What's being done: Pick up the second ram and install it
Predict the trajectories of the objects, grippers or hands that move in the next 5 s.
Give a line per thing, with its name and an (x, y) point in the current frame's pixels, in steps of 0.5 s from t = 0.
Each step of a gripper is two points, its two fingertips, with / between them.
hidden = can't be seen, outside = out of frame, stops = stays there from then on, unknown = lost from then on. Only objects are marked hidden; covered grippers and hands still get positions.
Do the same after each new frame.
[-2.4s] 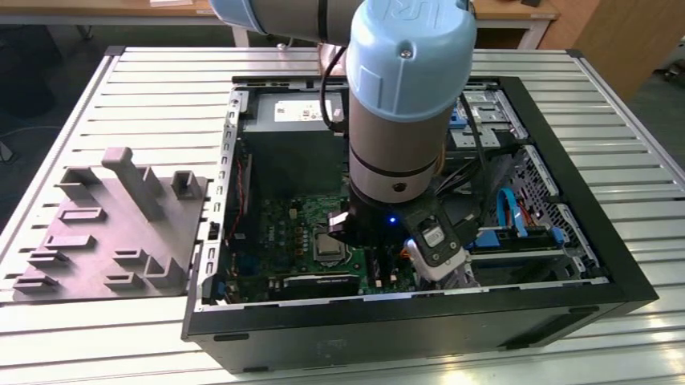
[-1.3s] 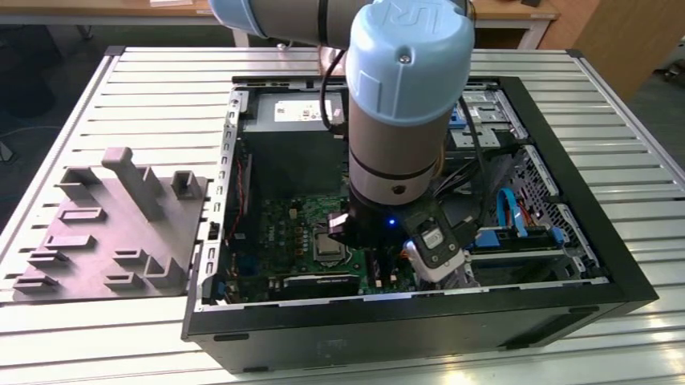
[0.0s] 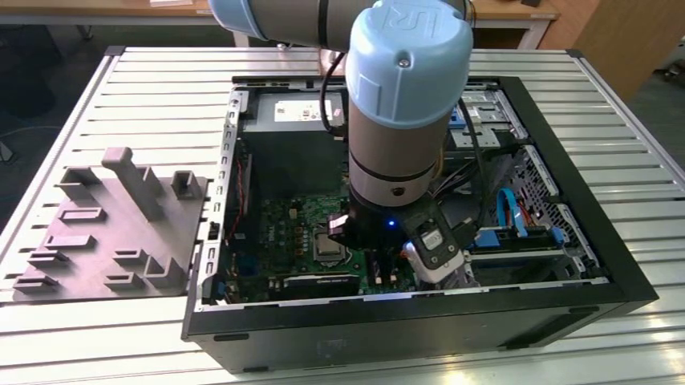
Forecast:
gripper: (380, 259)/(380, 259) (380, 260)/(380, 260) (380, 260)/(380, 260) (381, 255)/(381, 255) (383, 249)/(383, 249) (383, 248)/(383, 248) (382, 244)/(382, 244) (381, 235)/(381, 235) (379, 224)/(379, 224) (378, 219)/(378, 219) (378, 218)/(378, 218)

